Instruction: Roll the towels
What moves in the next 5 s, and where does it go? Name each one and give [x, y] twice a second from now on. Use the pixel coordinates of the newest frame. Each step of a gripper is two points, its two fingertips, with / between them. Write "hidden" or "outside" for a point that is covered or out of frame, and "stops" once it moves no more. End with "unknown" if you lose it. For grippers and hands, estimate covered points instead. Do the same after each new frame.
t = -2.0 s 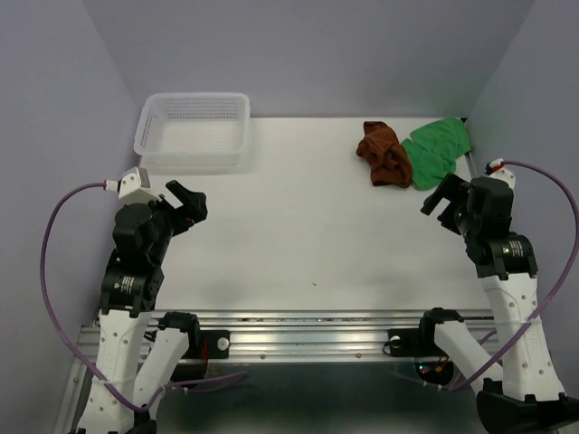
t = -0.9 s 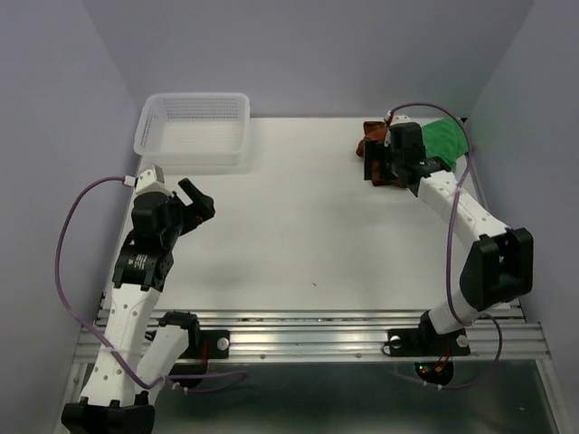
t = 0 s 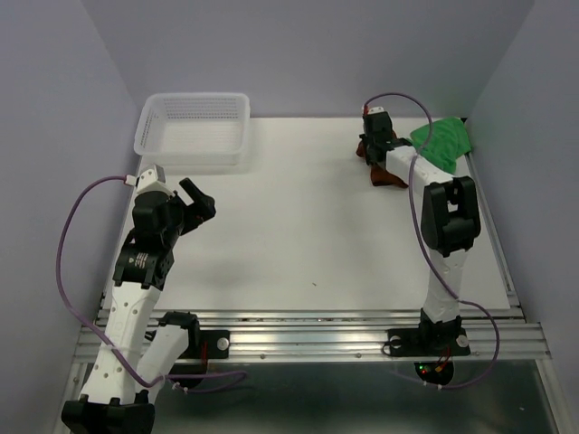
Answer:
brown towel: [385, 156] [372, 157] [257, 165] [290, 227] [302, 248] [301, 247] [300, 240] [303, 223] stops
robot's left gripper: [185, 213]/[212, 199] [198, 216]/[223, 204] [199, 215]/[224, 203] [209, 237]/[231, 221] [223, 269]/[246, 252] [230, 262]/[254, 246] [240, 242]/[263, 228] [223, 234]/[247, 218] [219, 260]/[236, 249] [232, 249]/[232, 249] [236, 246]/[236, 246]
robot's right gripper: [379, 156]/[379, 156] [341, 107]/[341, 107] [322, 78]/[322, 78] [382, 211]/[382, 211] [396, 206]/[425, 217] [352, 222]/[379, 225] [345, 215]/[371, 218] [354, 197]/[380, 201] [363, 202]/[391, 205] [365, 202]/[393, 205] [324, 189]/[352, 188]

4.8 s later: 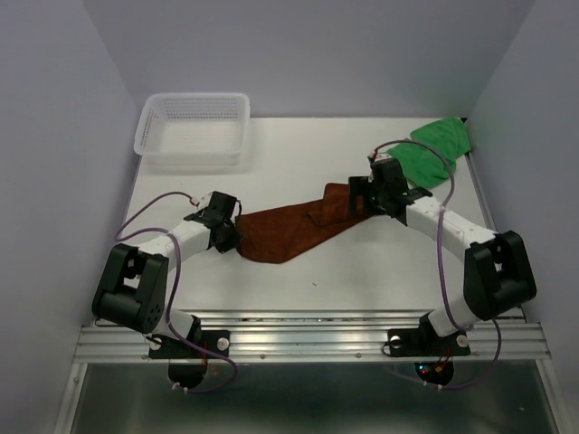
brown towel: [305, 223] [305, 223] [305, 223] [305, 223] [305, 223] [307, 222] [305, 215] [303, 200] [336, 228] [314, 249] [308, 228]
robot's left gripper: [236, 245]/[236, 245] [237, 246]/[237, 246] [238, 245]/[238, 245] [239, 244]/[239, 244] [238, 245]/[238, 245] [237, 245]/[237, 245] [230, 226]/[230, 226] [205, 184]/[205, 184] [153, 193]/[153, 193] [208, 203]/[208, 203] [208, 182]/[208, 182]
robot's right gripper: [349, 206]/[377, 205] [317, 180]/[344, 181] [318, 184]/[342, 185] [324, 183]/[335, 184] [329, 185]/[339, 187] [334, 186]/[334, 186] [358, 156]/[358, 156] [428, 136]/[428, 136] [500, 173]/[500, 173] [417, 196]/[417, 196] [397, 169]/[397, 169]

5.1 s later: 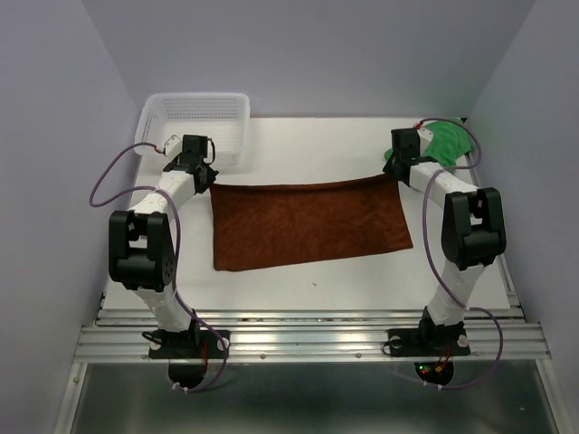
brown towel: [308, 223] [312, 231] [314, 237] [315, 239] [316, 241] [317, 241] [318, 241] [318, 241] [318, 241] [319, 241] [324, 240]
robot's left gripper: [207, 182]/[207, 182] [205, 206]/[205, 206] [206, 238]/[206, 238] [209, 245]/[209, 245] [213, 254]/[213, 254] [213, 258]/[216, 255] [204, 265]/[224, 243] [214, 249]/[236, 229] [220, 252]/[242, 236] [215, 252]/[234, 239] [232, 244]/[233, 243]
robot's right gripper: [396, 170]/[396, 170] [410, 188]/[410, 188] [416, 211]/[416, 211] [421, 219]/[421, 219] [422, 234]/[422, 234] [420, 243]/[422, 245] [412, 238]/[434, 255] [411, 224]/[439, 239] [412, 237]/[431, 248] [410, 240]/[417, 243] [415, 239]/[415, 239]

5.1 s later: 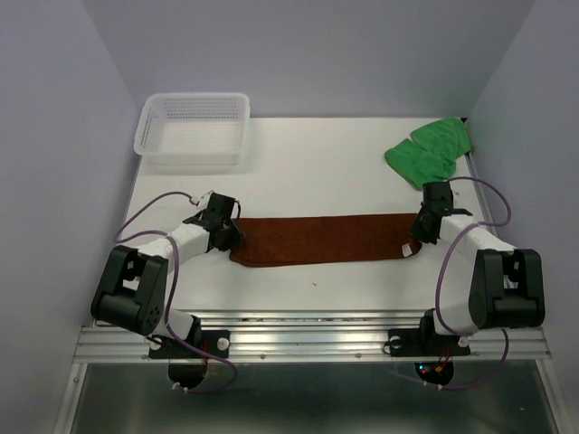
brown towel: [325, 240] [323, 237] [310, 240] [300, 242] [292, 243] [287, 244] [285, 245] [282, 246] [278, 249] stops
robot's left gripper: [237, 242]/[237, 242] [246, 242]/[246, 241] [243, 246]/[243, 245] [241, 248]/[242, 248] [241, 250]/[241, 249] [241, 251]/[241, 251] [241, 251]/[241, 251] [240, 253]/[240, 253] [227, 260]/[232, 256] [223, 262]/[232, 256] [214, 262]/[225, 255]
robot's right gripper: [417, 236]/[417, 236] [405, 211]/[405, 211] [359, 206]/[359, 206] [312, 215]/[312, 215] [280, 224]/[280, 224] [262, 231]/[262, 231] [253, 238]/[253, 238] [250, 238]/[250, 238] [245, 242]/[245, 242] [239, 246]/[239, 246] [226, 257]/[236, 254]

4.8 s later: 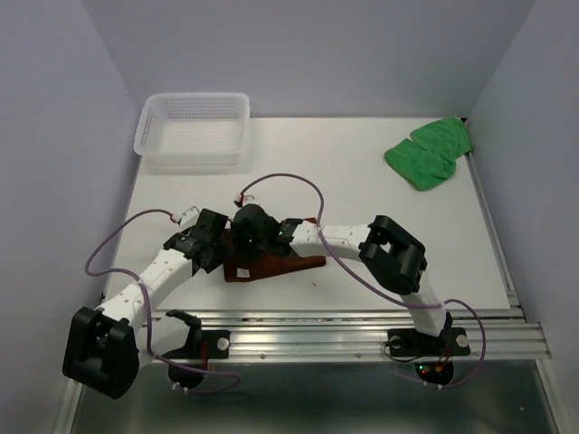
brown towel: [274, 251] [274, 251] [274, 251] [274, 251] [274, 251] [274, 251] [275, 250] [278, 247] [300, 235] [323, 224] [327, 222]
robot's left gripper: [217, 263]/[227, 255] [214, 261]/[225, 252] [226, 255]/[250, 237] [250, 249]/[276, 236] [229, 268]/[254, 252] [228, 268]/[254, 252] [230, 254]/[256, 236] [244, 250]/[269, 237] [298, 202]/[325, 200] [305, 199]/[329, 209] [304, 187]/[328, 195]
robot's right gripper: [233, 253]/[239, 251] [227, 259]/[243, 254] [250, 243]/[276, 238] [276, 231]/[301, 231] [278, 238]/[303, 239] [280, 236]/[305, 235] [277, 227]/[302, 224] [292, 239]/[317, 239] [299, 275]/[323, 278] [318, 236]/[345, 239] [335, 225]/[361, 227]

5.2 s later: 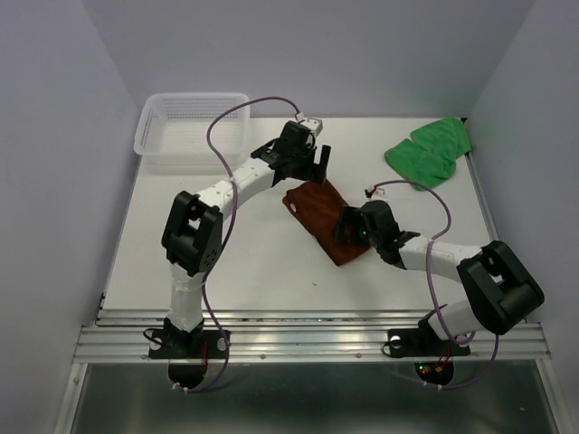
brown towel: [327, 222] [305, 238] [304, 238] [304, 238] [304, 238] [303, 240] [299, 248] [297, 250] [298, 247] stops
robot's left gripper: [300, 172]/[326, 178] [264, 197]/[292, 192] [243, 255]/[269, 244] [262, 269]/[272, 263] [272, 269]/[272, 269] [268, 270]/[273, 267] [254, 271]/[275, 258] [249, 273]/[271, 258] [251, 272]/[272, 258] [258, 276]/[275, 266] [268, 269]/[278, 263]
robot's right gripper: [331, 232]/[356, 235] [285, 265]/[310, 265] [285, 270]/[307, 250] [296, 291]/[310, 264] [301, 285]/[306, 271] [302, 280]/[302, 279] [288, 292]/[289, 291] [290, 284]/[290, 283] [295, 275]/[296, 275] stops

